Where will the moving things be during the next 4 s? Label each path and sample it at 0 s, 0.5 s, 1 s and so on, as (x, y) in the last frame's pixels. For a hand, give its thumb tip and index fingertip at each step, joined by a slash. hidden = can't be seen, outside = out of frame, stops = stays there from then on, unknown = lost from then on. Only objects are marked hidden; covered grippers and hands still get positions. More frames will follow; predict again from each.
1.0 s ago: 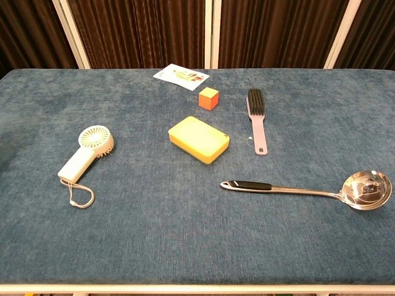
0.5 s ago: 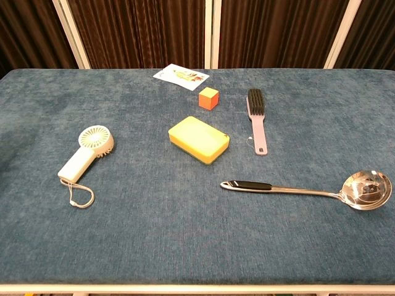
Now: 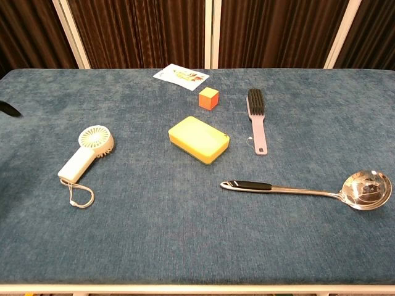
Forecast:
robot hand: (0, 147)/(22, 116) (33, 172)/(65, 143) (45, 172)/(75, 145) (52, 171)/(82, 146) (54, 175)/(83, 150) (55, 175)/(84, 150) (58, 179)/(89, 154) (45, 158)/(77, 129) outside

